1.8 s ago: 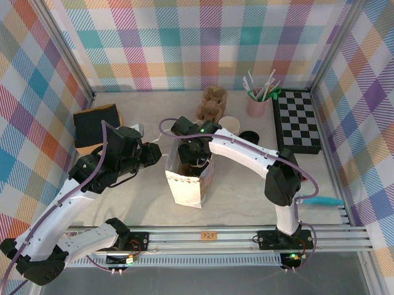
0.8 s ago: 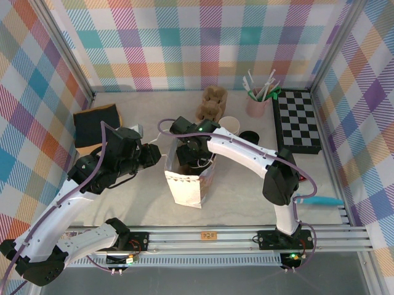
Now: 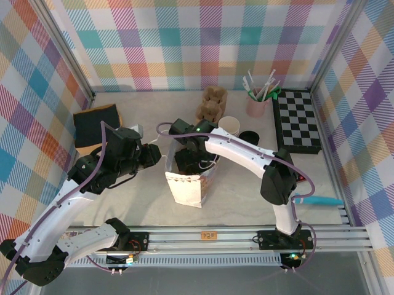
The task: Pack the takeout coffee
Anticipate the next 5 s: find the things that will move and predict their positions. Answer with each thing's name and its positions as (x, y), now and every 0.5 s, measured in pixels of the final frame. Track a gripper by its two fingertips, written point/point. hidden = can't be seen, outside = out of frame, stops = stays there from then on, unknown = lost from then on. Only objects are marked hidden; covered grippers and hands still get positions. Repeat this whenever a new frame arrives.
black lidded coffee cup: (198, 167) (198, 165) (198, 164) (198, 163) (198, 162) (198, 161) stops
robot's left gripper: (152, 153)/(157, 151) (152, 153)/(158, 151) (152, 153)/(157, 151) (151, 153)/(157, 151) (151, 153)/(157, 151) (147, 153)/(161, 149) (147, 147)/(165, 142) (144, 145)/(167, 139) (142, 141)/(165, 135) (137, 137)/(160, 129) (132, 132)/(154, 123)
robot's right gripper: (185, 166)/(207, 159) (184, 164)/(206, 157) (184, 162)/(207, 155) (184, 159)/(207, 151) (183, 156)/(206, 148) (182, 151)/(205, 143) (186, 146)/(210, 139) (186, 138)/(211, 132) (191, 131)/(216, 126) (197, 128)/(222, 125) (203, 126)/(228, 125)

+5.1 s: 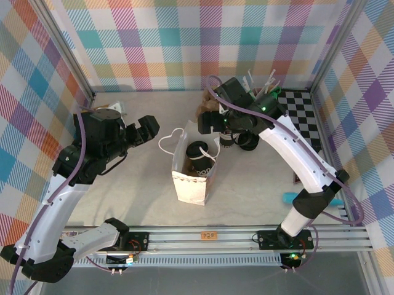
robot's left gripper: (132, 132)/(154, 122) (141, 132)/(161, 124) (152, 136)/(168, 130) (158, 137)/(170, 133) (162, 137)/(170, 135) (164, 137)/(169, 136) (163, 135)/(171, 133) stops
robot's right gripper: (203, 126)/(226, 125) (194, 130)/(210, 127) (192, 144)/(205, 140) (195, 146)/(205, 144) (197, 147)/(208, 144) (199, 147)/(208, 145) (201, 148)/(209, 146) (203, 152)/(211, 150) (204, 156)/(212, 154) (205, 160)/(212, 157) (205, 160)/(213, 158)

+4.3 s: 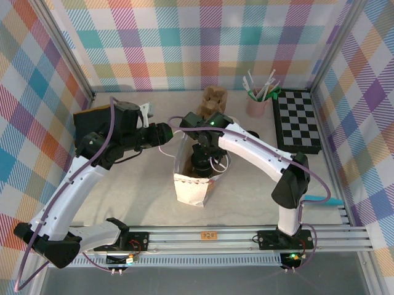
robot's right gripper: (205, 160)/(212, 157) (205, 160)/(212, 157) (204, 160)/(213, 157) (200, 156)/(210, 153) (204, 154)/(215, 151) (207, 150)/(218, 147) (204, 146)/(216, 143) (195, 150)/(214, 144) (193, 153)/(212, 146) stops

